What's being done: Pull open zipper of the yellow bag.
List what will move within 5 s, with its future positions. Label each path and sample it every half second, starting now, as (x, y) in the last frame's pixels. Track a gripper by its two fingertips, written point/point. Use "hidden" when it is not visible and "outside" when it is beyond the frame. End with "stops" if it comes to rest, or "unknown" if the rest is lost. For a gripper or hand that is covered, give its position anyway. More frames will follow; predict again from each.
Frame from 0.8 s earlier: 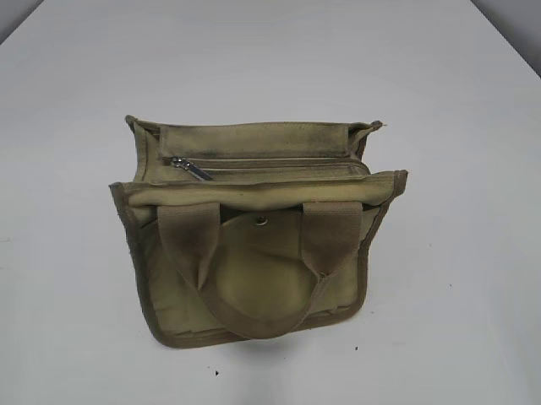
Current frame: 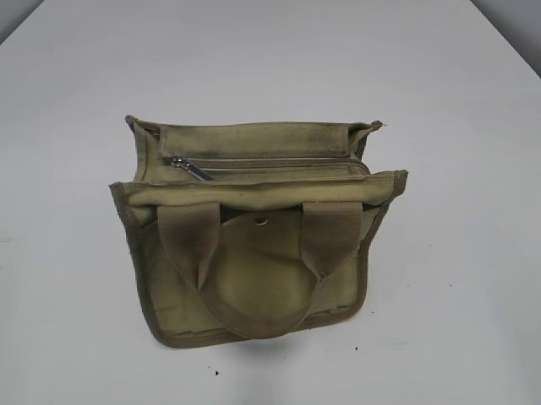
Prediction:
metal zipper pull: (191, 168) (191, 168) (191, 168) (191, 168) (191, 168) (197, 165) (204, 162) (207, 163) (209, 164) (211, 164) (219, 165)
robot's left gripper: outside outside outside (18, 152)/(30, 135) (125, 157)/(140, 141) (172, 155)/(191, 140) (205, 138)/(207, 137) stops
robot's right gripper: outside outside outside outside (370, 156)/(396, 113) (247, 138)/(268, 98) (211, 152)/(224, 116) (202, 164)/(215, 131) (210, 176)/(221, 146) (223, 177)/(225, 171) (233, 179)/(233, 179)

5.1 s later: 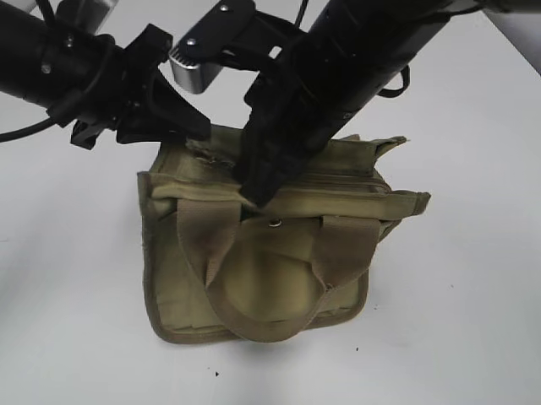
metal zipper pull: (222, 165) (329, 172) (418, 170) (402, 173) (386, 176) (369, 179) stops
robot's left gripper: (210, 139)/(212, 138) (213, 139)/(214, 138) (212, 140)/(214, 138) (190, 127)/(209, 113) (5, 142)/(38, 147) outside outside stops
robot's right gripper: (242, 178)/(242, 177) (330, 181)/(330, 181) (433, 180)/(433, 180) (409, 169)/(447, 149) (517, 91)/outside outside outside stops

